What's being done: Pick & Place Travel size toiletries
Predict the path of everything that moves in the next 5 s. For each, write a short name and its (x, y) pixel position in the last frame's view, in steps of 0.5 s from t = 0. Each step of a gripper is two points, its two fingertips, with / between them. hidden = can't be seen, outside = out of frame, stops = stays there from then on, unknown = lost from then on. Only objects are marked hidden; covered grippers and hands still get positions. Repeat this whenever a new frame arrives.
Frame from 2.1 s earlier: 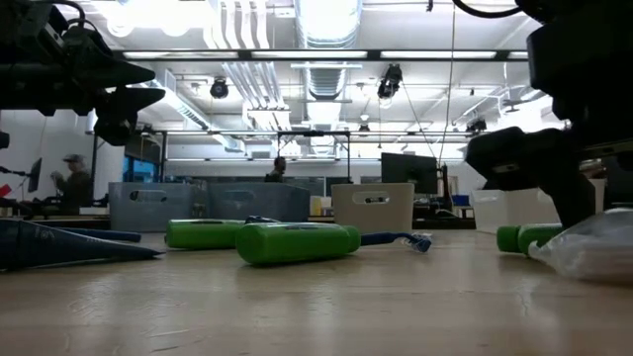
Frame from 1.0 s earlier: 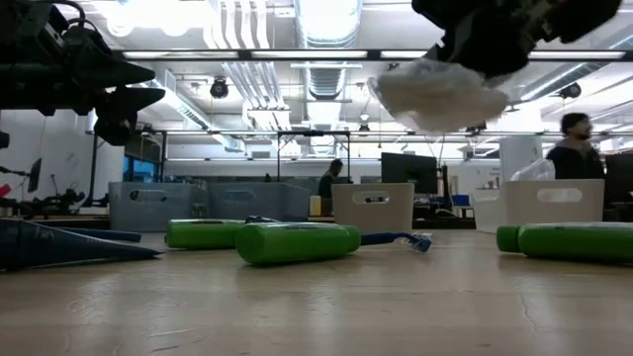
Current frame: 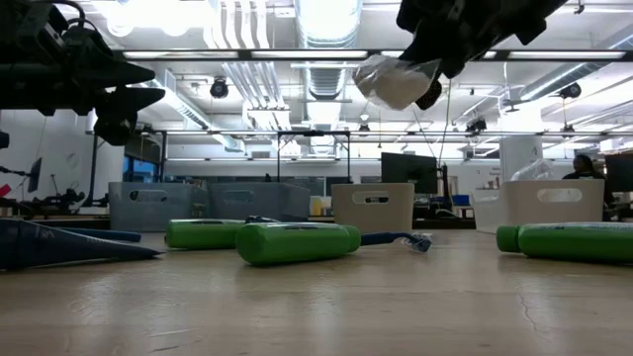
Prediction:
clear plastic bag of white items: (396, 82) (389, 95) (413, 108) (480, 126) hidden hidden hidden hidden hidden hidden hidden
robot's right gripper: (386, 80)/(384, 86) (379, 99)/(379, 104) (398, 106)/(399, 110) (472, 128)/(476, 129) (514, 145)/(517, 144) (515, 172)/(520, 170) (518, 189)/(525, 183) (509, 181)/(522, 172) (493, 149)/(504, 148) (494, 104)/(492, 121) (505, 83)/(482, 108)

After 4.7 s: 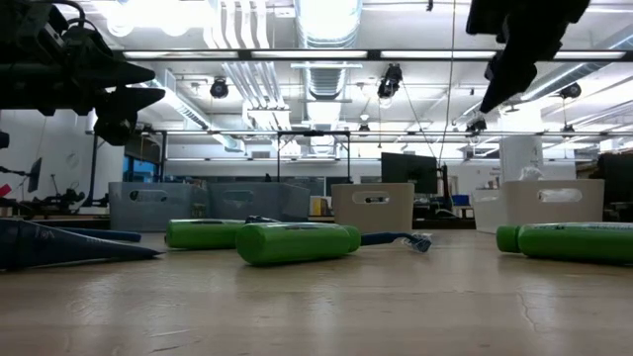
green bottle: (577, 242) (577, 242) (577, 242) (577, 242) (577, 242) (577, 242) (575, 241) (574, 240) (541, 192) (473, 118) (435, 85)
robot's right gripper: (494, 90)/(485, 111) (515, 87)/(493, 118) (549, 141)/(539, 170) (587, 134)/(562, 162) (569, 183)/(560, 195) (587, 215)/(575, 218) (581, 252)/(566, 247) (578, 250)/(569, 247) (541, 196)/(531, 202) (472, 117)/(469, 134) (422, 65)/(421, 89)

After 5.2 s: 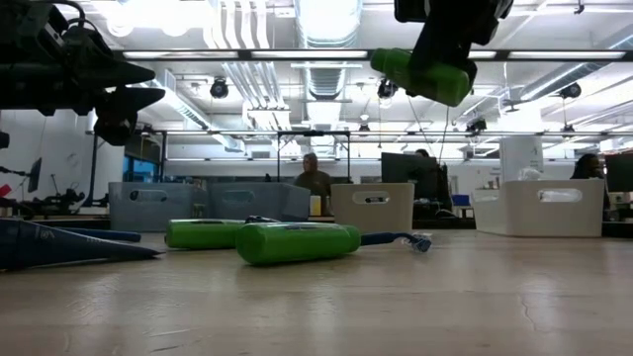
green bottle: (422, 76) (411, 83) (399, 93) (385, 113) (371, 133) (360, 148) hidden hidden hidden hidden hidden
robot's right gripper: (417, 68)/(416, 89) (402, 76)/(402, 95) (397, 83)/(397, 101) (382, 93)/(384, 107) (367, 120)/(372, 126) (353, 155)/(360, 159) (371, 188)/(376, 187) (376, 205)/(380, 203) (377, 205)/(384, 202) (368, 174)/(380, 173) (362, 144)/(373, 147)

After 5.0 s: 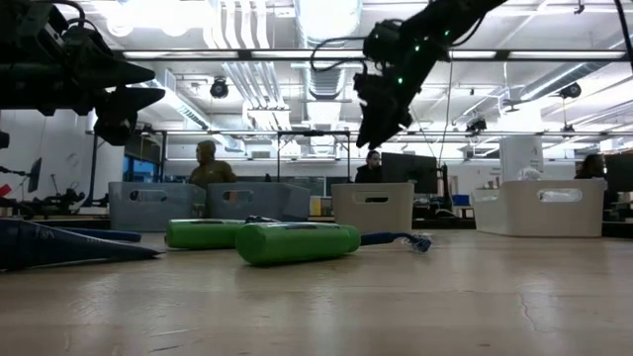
robot's right gripper: (362, 144)/(373, 147) (364, 123)/(371, 131) (360, 104)/(359, 115) (377, 112)/(367, 120) (408, 162)/(392, 167) (454, 159)/(437, 176) (506, 116)/(469, 133) (525, 50)/(480, 74) (560, 54)/(508, 75) (546, 68)/(500, 87) (544, 69)/(500, 87)

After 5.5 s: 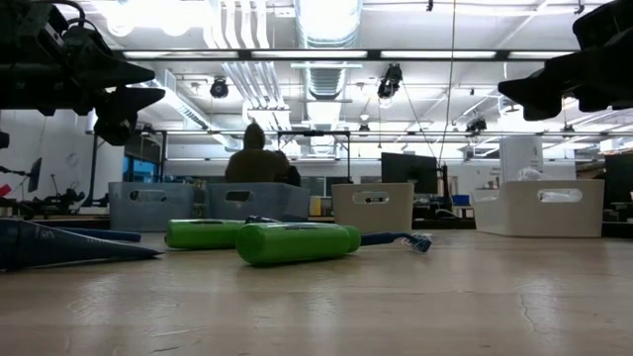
robot's left gripper: (167, 94)/(158, 76) (169, 97)/(162, 80) (170, 98)/(164, 76) (173, 122)/(170, 104) (194, 123)/(190, 113) (211, 121)/(210, 112) (219, 177)/(220, 170) (230, 205)/(233, 200) (236, 214)/(240, 211) (245, 177)/(247, 170) (229, 217)/(229, 216)

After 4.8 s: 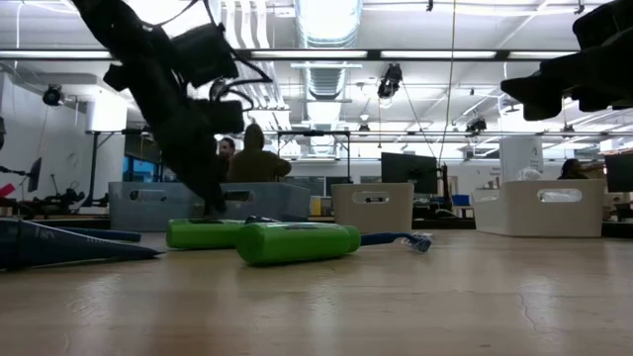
robot's left gripper: (239, 193)/(240, 188) (229, 225)/(229, 225) (231, 224)/(234, 224) (229, 226)/(236, 223) (271, 185)/(278, 174) (238, 223)/(242, 223) (234, 228)/(238, 231) (231, 230)/(238, 231) (257, 187)/(266, 182) (259, 219)/(271, 216) (263, 223)/(266, 222)
robot's right gripper: (540, 69)/(503, 88) (538, 70)/(505, 87) (535, 71)/(507, 86) (535, 71)/(503, 87) (490, 94)/(489, 102) stops

